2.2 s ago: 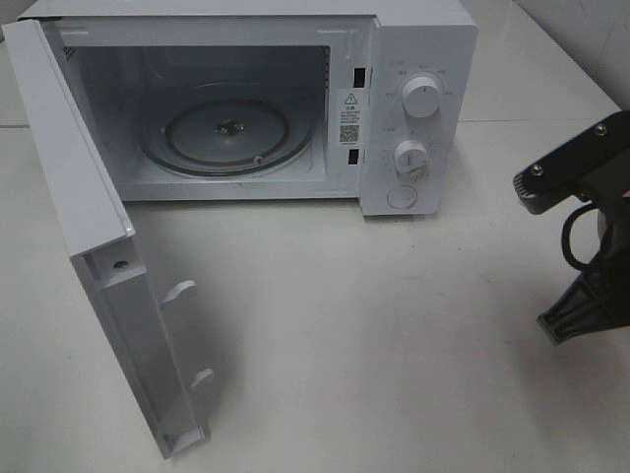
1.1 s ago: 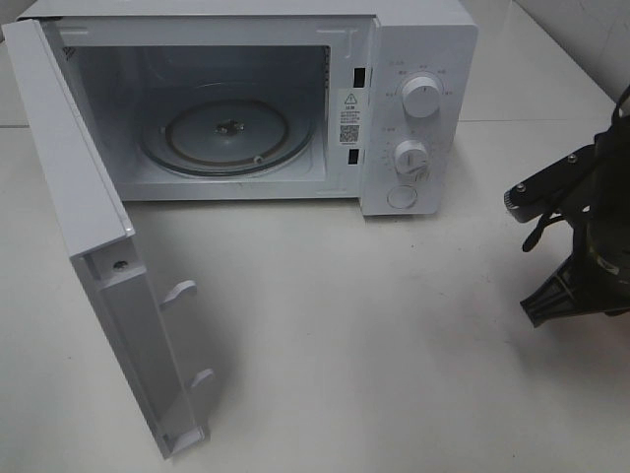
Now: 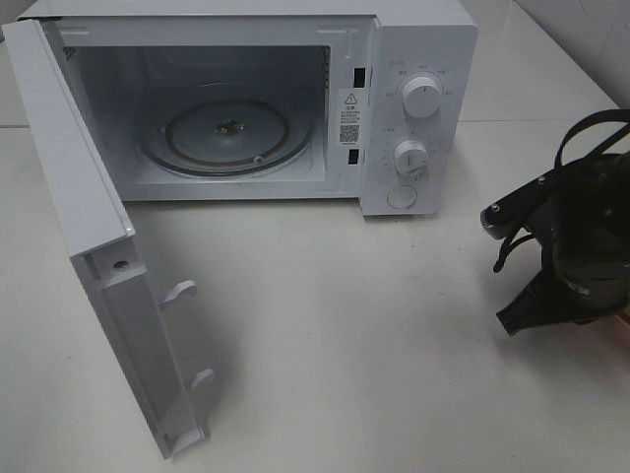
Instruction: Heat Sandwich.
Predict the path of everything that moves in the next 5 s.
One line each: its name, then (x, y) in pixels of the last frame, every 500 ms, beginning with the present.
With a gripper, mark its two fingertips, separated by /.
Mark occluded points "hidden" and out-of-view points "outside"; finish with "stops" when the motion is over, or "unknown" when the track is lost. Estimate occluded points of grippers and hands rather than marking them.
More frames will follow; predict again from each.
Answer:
pink plate with sandwich: (616, 305) (612, 303) (608, 301) stops
right gripper: (605, 290)/(598, 317) (605, 290)/(589, 319) (605, 290)/(580, 322) (609, 291)/(580, 326) (624, 296)/(610, 339) outside outside outside outside outside outside

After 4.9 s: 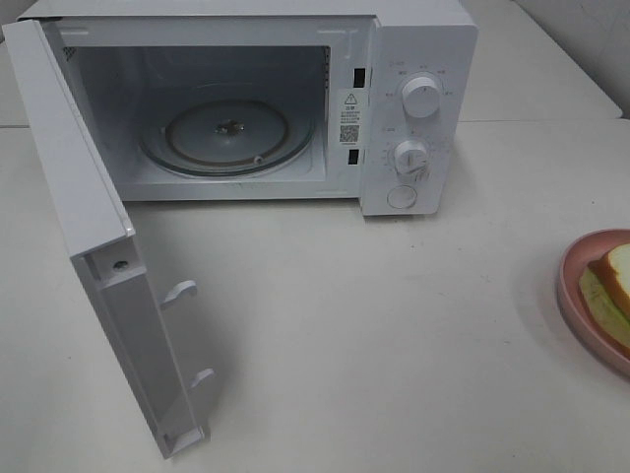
white microwave door: (103, 236) (103, 236) (103, 236) (103, 236) (103, 236) (136, 209) (201, 148) (205, 128) (206, 124) stops
left gripper: outside outside outside outside outside (70, 154)/(72, 213) (170, 151)/(179, 204) (242, 129)/(271, 169) (294, 108)/(329, 143) (316, 106)/(353, 136) (320, 106)/(358, 135)

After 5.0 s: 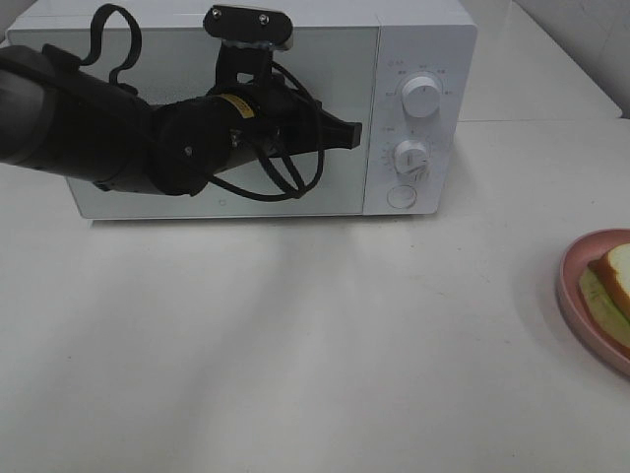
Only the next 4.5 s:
left gripper: (320, 106)/(358, 135) (297, 107)/(342, 138) (314, 193)/(321, 227) (231, 258)/(228, 319) (75, 192)/(80, 275) outside outside outside outside outside

